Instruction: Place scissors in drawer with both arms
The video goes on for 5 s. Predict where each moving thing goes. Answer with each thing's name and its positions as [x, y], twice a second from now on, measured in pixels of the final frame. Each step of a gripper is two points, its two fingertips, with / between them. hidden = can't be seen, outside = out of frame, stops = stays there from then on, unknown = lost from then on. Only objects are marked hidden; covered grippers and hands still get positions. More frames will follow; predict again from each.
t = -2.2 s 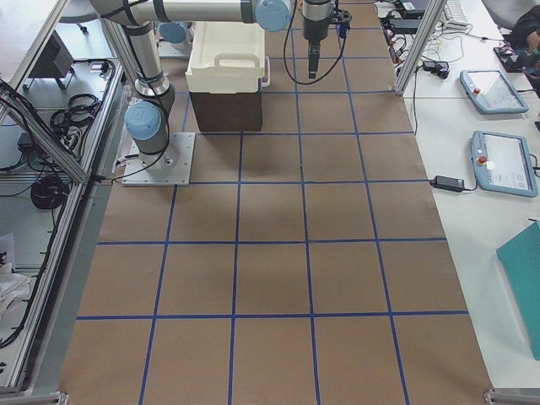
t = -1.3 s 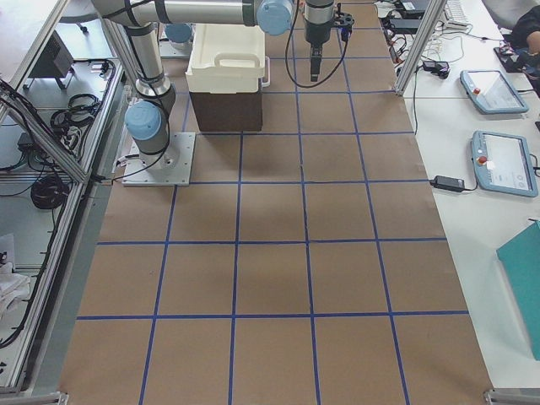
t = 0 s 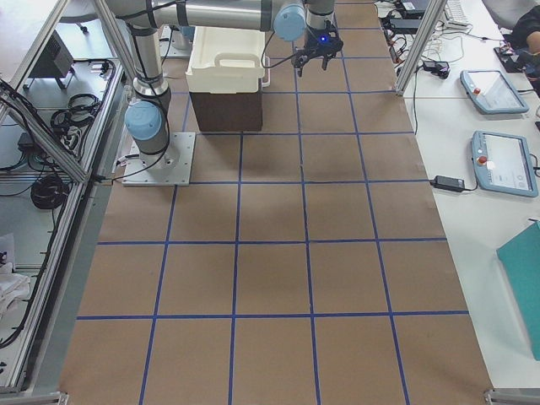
robot's left gripper: outside [310, 4]/[295, 2] [311, 9]/[296, 7] [311, 12]/[297, 10] [311, 13]/[298, 12] [309, 14]/[300, 13] [308, 13]/[302, 13] [308, 11]/[303, 11] [311, 7]/[306, 7] stops
robot's right gripper: [323, 70]/[300, 76] [316, 70]/[293, 70] [309, 72]/[288, 70] [303, 73]/[282, 69] [298, 76]/[278, 71] [292, 79]/[273, 71] [290, 79]/[271, 71] [287, 79]/[269, 70] [284, 79]/[266, 70] stops

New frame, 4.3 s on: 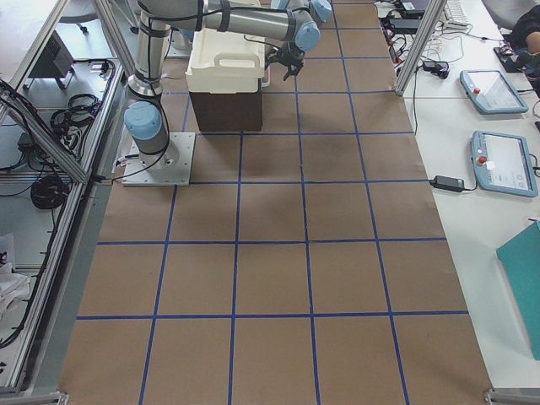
wooden drawer with white handle: [240, 77] [240, 77] [240, 77] [241, 77] [245, 77] [249, 77] [254, 77] [258, 77] [262, 77] [266, 77] [270, 77]
robot's left gripper: [313, 3]/[307, 3] [312, 3]/[307, 3] [312, 3]/[306, 4] [311, 4]/[305, 4] [311, 4]/[305, 4] outside outside outside outside stops
robot's right gripper: [282, 80]/[264, 70] [280, 81]/[263, 71] [281, 82]/[263, 73] [281, 82]/[264, 73] [285, 83]/[267, 75] [294, 83]/[275, 77] [300, 82]/[281, 79] [306, 80]/[287, 78] [310, 80]/[291, 78] [314, 81]/[295, 79] [318, 80]/[299, 79]

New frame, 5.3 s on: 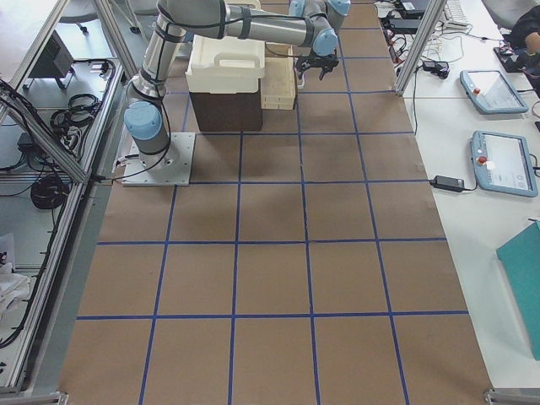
robot's left gripper: outside outside outside outside outside outside outside [300, 1]/[293, 2] [299, 21]/[292, 22] [300, 34]/[292, 36] [296, 44]/[289, 45]
robot's right gripper: [320, 80]/[301, 79] [323, 81]/[304, 81] [329, 80]/[310, 80] [332, 79]/[312, 80] [332, 79]/[312, 79] [335, 79]/[316, 82] [339, 82]/[324, 93] [334, 83]/[325, 98] [335, 76]/[330, 92] [334, 70]/[331, 87] [328, 63]/[328, 80]

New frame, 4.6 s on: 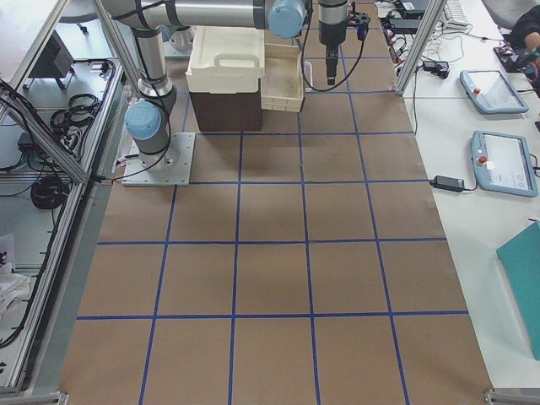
orange-handled scissors: hidden hidden [285, 56] [283, 61] [281, 65] [279, 68] [279, 69] [278, 71] [277, 74] stops
robot's left gripper: [300, 36]/[292, 37] [295, 47]/[287, 47] [289, 55]/[282, 56] [288, 62]/[280, 62] [284, 67]/[277, 67] [283, 69]/[275, 70] [282, 70]/[274, 70] [281, 71]/[273, 71] [282, 72]/[274, 72] [287, 70]/[274, 71] [296, 58]/[283, 60]
robot's right gripper: [332, 68]/[331, 85] [326, 62]/[327, 79] [317, 57]/[318, 75] [310, 53]/[311, 71] [307, 52]/[309, 70] stops

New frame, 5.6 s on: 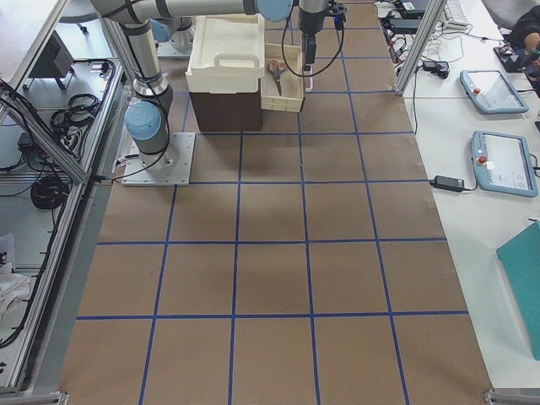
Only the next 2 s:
robot's left gripper: [302, 28]/[289, 31] outside outside outside outside

